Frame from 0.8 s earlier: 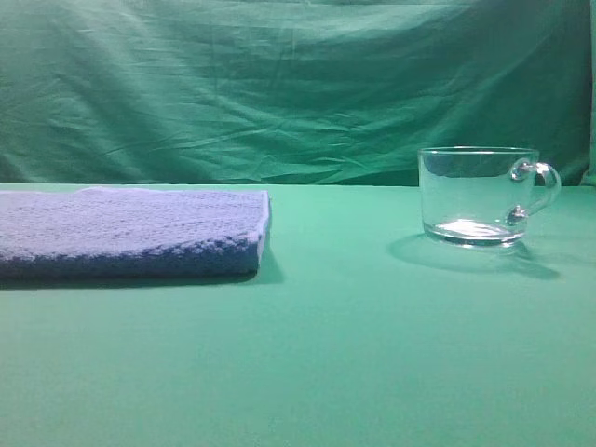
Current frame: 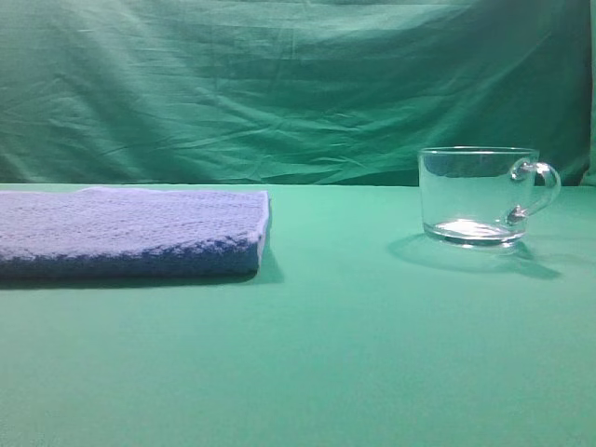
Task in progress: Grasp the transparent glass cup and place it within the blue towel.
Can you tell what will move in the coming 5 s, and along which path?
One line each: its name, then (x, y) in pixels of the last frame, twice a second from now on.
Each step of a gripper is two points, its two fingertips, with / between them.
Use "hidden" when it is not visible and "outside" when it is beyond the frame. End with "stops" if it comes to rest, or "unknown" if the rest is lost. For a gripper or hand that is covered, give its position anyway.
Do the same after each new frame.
transparent glass cup: (483, 195) (483, 195) (483, 195) (483, 195) (483, 195) (483, 195) (483, 195) (480, 191) (388, 108) (235, 76) (81, 129)
black robot gripper: outside outside outside outside outside (573, 76)/(594, 77) (522, 145)/(588, 147) (509, 199)/(552, 199) (419, 116)/(448, 117) (267, 87)/(288, 90) (113, 143)/(135, 146)

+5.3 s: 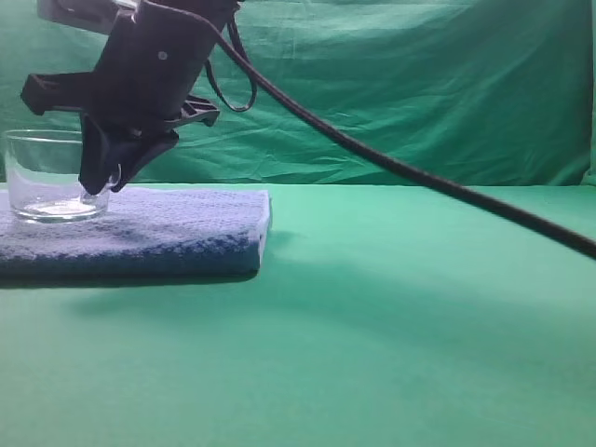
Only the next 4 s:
black robot gripper: (92, 190)/(116, 189) (52, 148)/(141, 148) outside outside outside outside outside outside outside

